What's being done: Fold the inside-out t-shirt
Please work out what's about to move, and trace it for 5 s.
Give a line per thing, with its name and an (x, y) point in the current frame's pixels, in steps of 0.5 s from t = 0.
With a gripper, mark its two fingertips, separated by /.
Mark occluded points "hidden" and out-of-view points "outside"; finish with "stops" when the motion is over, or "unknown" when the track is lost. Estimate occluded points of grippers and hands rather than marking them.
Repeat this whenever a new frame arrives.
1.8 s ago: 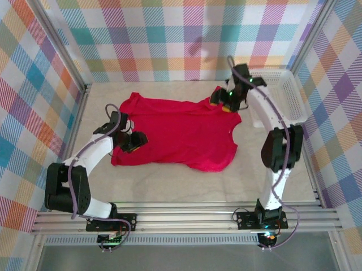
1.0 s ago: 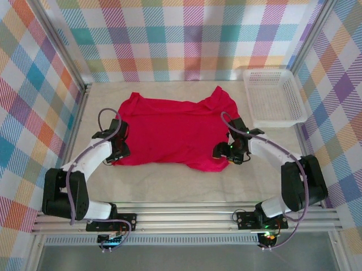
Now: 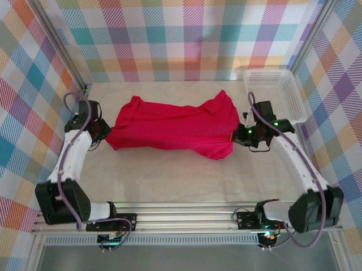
red t-shirt: (178, 125) (176, 137) (175, 144) stops
robot's left gripper: (101, 134)/(101, 134) (103, 129)/(103, 129) (148, 126)/(158, 125) (208, 143)/(218, 150) (214, 149)/(214, 149) (212, 139)/(212, 139) (203, 135)/(208, 137) (207, 144)/(215, 148) (208, 138)/(208, 138) (208, 134)/(208, 134) (208, 137)/(209, 137)
robot's right gripper: (233, 139)/(233, 139) (231, 129)/(231, 129) (224, 140)/(234, 144) (234, 156)/(241, 160) (226, 152)/(232, 157) (221, 139)/(221, 139) (232, 152)/(232, 152) (232, 154)/(232, 154) (233, 152)/(233, 152) (231, 155)/(233, 156) (208, 146)/(210, 148)

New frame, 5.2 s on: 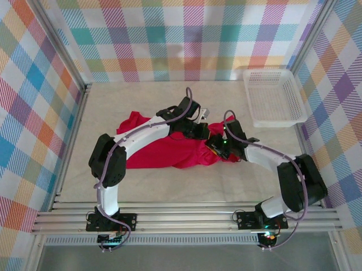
robot's left gripper: (208, 136)/(208, 136) (205, 135)/(205, 135) (192, 130)/(193, 130) (200, 135)/(200, 134) (201, 138)/(202, 138) (195, 135)/(196, 135) (203, 145)/(203, 145) (202, 143)/(203, 143) stops
robot's right gripper: (207, 144)/(211, 148) (207, 140)/(208, 141) (225, 146)/(225, 146) (228, 164)/(231, 166) (208, 147)/(215, 152) (209, 142)/(209, 142) (228, 161)/(228, 161) (231, 159)/(237, 164) (217, 156)/(223, 162) (219, 156)/(219, 156) (240, 169)/(240, 169)

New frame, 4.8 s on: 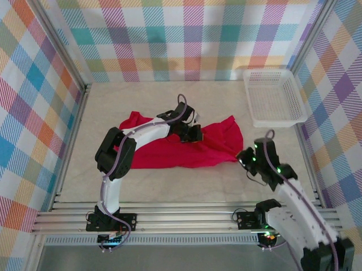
red t-shirt: (177, 143) (179, 146) (177, 144) (177, 142) (177, 142) (177, 141) (179, 112) (169, 124) (187, 139) stops
robot's left gripper: (202, 140)/(202, 140) (188, 139)/(195, 138) (131, 148)/(138, 145) (122, 157)/(129, 155) (120, 158)/(127, 157) (121, 154)/(121, 154) (81, 85)/(81, 85) (103, 124)/(103, 124) (119, 150)/(119, 150) (123, 150)/(123, 150) (123, 149)/(123, 149)
robot's right gripper: (238, 156)/(238, 156) (239, 170)/(239, 170) (236, 147)/(236, 147) (238, 138)/(238, 138) (242, 137)/(242, 137) (242, 136)/(243, 137) (262, 90)/(262, 90) (244, 128)/(244, 128) (238, 162)/(243, 167) (222, 150)/(225, 152) (212, 149)/(218, 153)

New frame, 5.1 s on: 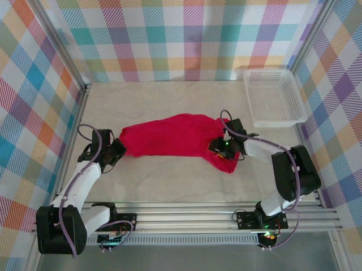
red t-shirt: (186, 139) (186, 139) (186, 139) (186, 141) (187, 142) (187, 142) (187, 142) (182, 147) (182, 151) stops
robot's left gripper: (123, 149)/(123, 149) (123, 149)/(123, 149) (122, 146)/(122, 146) (122, 146)/(122, 146) (121, 148)/(121, 147) (121, 148)/(121, 147) (110, 147)/(110, 147) (98, 149)/(98, 149) (102, 148)/(102, 148) (107, 147)/(107, 147) (107, 146)/(107, 146)
robot's right gripper: (210, 149)/(217, 152) (209, 150)/(216, 154) (212, 155)/(212, 155) (204, 179)/(208, 179) (222, 167)/(229, 169) (218, 170)/(225, 171) (232, 173)/(232, 173) (251, 175)/(251, 175) (238, 178)/(247, 182) (222, 178)/(231, 184) (221, 182)/(222, 182)

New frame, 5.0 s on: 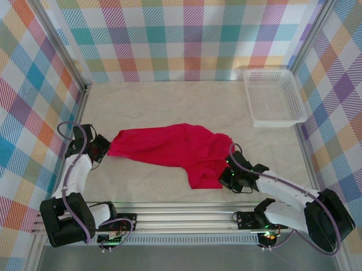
red t-shirt: (182, 152) (169, 117) (170, 84) (168, 107) (167, 130) (175, 72) (166, 73) (173, 125) (176, 142) stops
robot's left gripper: (107, 146)/(107, 146) (88, 85)/(88, 85) (63, 51)/(63, 51) (34, 55)/(34, 55) (76, 68)/(76, 68) (76, 30)/(76, 30) (85, 79)/(85, 79) (107, 150)/(107, 150) (106, 154)/(106, 154) (95, 162)/(102, 150) (122, 133)/(128, 127)
robot's right gripper: (221, 182)/(221, 182) (243, 89)/(243, 89) (266, 51)/(266, 51) (288, 58)/(288, 58) (252, 57)/(252, 57) (257, 19)/(257, 19) (238, 66)/(238, 66) (231, 156)/(232, 156) (237, 162)/(237, 162) (242, 159)/(247, 164) (214, 124)/(219, 128)

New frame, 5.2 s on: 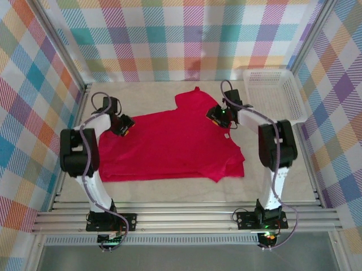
red t-shirt: (175, 142) (177, 132) (176, 126) (176, 126) (177, 126) (184, 126) stops
robot's left gripper: (128, 131)/(133, 125) (139, 107)/(142, 103) (119, 103)/(126, 99) (113, 98)/(120, 92) (116, 99)/(116, 98) (107, 98)/(108, 95) (117, 108)/(123, 103) (115, 144)/(122, 139) (115, 134)/(122, 130) (119, 134)/(120, 134) (113, 129)/(113, 128)
robot's right gripper: (209, 116)/(214, 120) (216, 106)/(221, 111) (217, 98)/(223, 102) (189, 111)/(196, 114) (193, 131)/(197, 133) (200, 129)/(206, 133) (204, 127)/(214, 130) (215, 147)/(226, 150) (211, 141)/(222, 144) (206, 129)/(216, 133) (202, 122)/(211, 126)

